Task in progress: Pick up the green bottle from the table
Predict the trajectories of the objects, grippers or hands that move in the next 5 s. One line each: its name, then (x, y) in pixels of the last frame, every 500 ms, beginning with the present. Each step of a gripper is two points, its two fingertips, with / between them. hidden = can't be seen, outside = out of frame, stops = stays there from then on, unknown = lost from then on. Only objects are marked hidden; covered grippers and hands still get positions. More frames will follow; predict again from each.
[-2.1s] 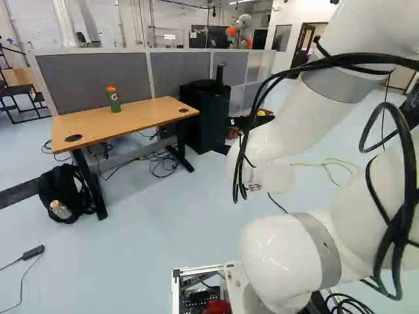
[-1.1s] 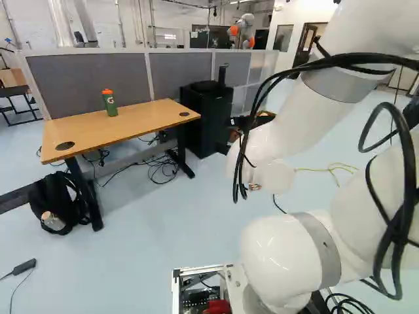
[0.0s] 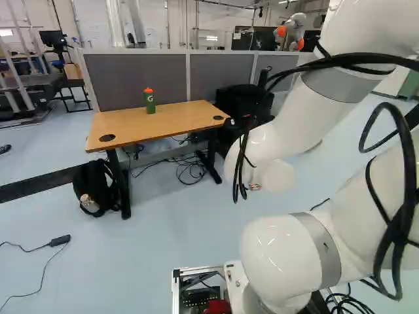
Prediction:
green bottle with orange cap: (149, 101) (168, 101) (186, 101) (192, 104) (199, 107) (208, 111) (217, 114) (224, 119) (227, 122) (227, 122) hidden
black robot gripper: (216, 143)/(255, 143) (216, 143)/(255, 143) (216, 143)/(255, 143) (216, 143)/(255, 143) (216, 143)/(255, 143) (216, 143)/(255, 143) (216, 143)/(255, 143) (216, 143)/(255, 143) (215, 140)/(253, 141) (213, 135)/(246, 136) (211, 133)/(241, 133)

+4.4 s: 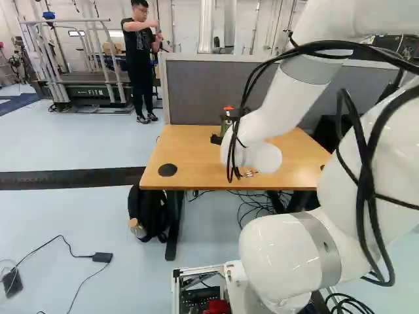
green bottle with orange cap: (227, 122) hidden hidden hidden hidden hidden hidden hidden hidden (231, 116) (234, 117)
black robot gripper: (213, 136)/(247, 137) (212, 133)/(242, 134) (210, 129)/(238, 130) (210, 124)/(236, 125) (213, 122)/(235, 123) (217, 122)/(235, 123) (220, 121)/(234, 123) (221, 119)/(234, 120) (222, 115)/(236, 117) (223, 113)/(239, 114) (225, 112)/(242, 113)

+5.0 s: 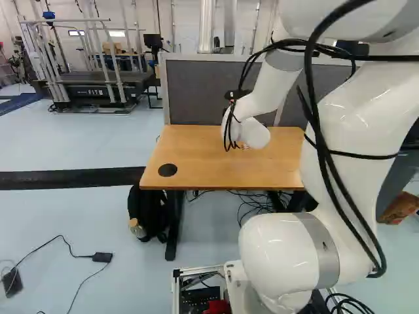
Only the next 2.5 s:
green bottle with orange cap: (234, 117) (235, 119) (236, 121) (236, 130) (234, 144) (234, 152)
black robot gripper: (225, 112)/(242, 113) (226, 112)/(244, 114) (226, 113)/(246, 114) (226, 120)/(246, 122) (224, 133)/(246, 135) (223, 141)/(247, 142)

